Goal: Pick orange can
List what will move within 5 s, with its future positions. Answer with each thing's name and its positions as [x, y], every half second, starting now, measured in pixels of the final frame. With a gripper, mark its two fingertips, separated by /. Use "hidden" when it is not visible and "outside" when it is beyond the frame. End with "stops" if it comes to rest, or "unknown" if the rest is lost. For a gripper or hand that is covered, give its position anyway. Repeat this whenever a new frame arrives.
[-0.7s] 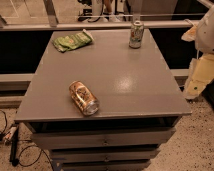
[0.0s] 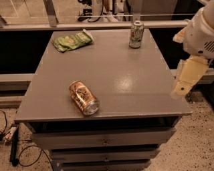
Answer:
orange can: [84, 98] [84, 98] [84, 98] [84, 98] [84, 98] [85, 97] [87, 90] [90, 81] [93, 71] [92, 66] [87, 53]
robot gripper: [175, 97]/[174, 39] [131, 95]/[141, 44] [105, 96]/[121, 51] [87, 98]/[108, 59] [70, 100]/[94, 67] [70, 102]/[91, 82] [76, 97]/[90, 84] [80, 88]/[91, 76] [84, 79]/[94, 67] [82, 73]/[92, 61] [78, 58]/[87, 46]

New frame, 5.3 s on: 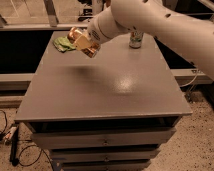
orange can: [84, 42] [75, 35] [66, 32] [67, 32] [70, 35] [73, 37] [76, 38] [81, 39] [85, 40] stops
robot gripper: [75, 48]/[85, 35] [66, 39]/[76, 28] [58, 34]/[69, 24] [59, 35]/[70, 25] [63, 37]/[73, 27] [66, 39]/[77, 29] [69, 41]/[80, 31] [72, 47]/[88, 33] [70, 54]/[98, 34] [78, 56]/[107, 36] [87, 59]/[115, 38]

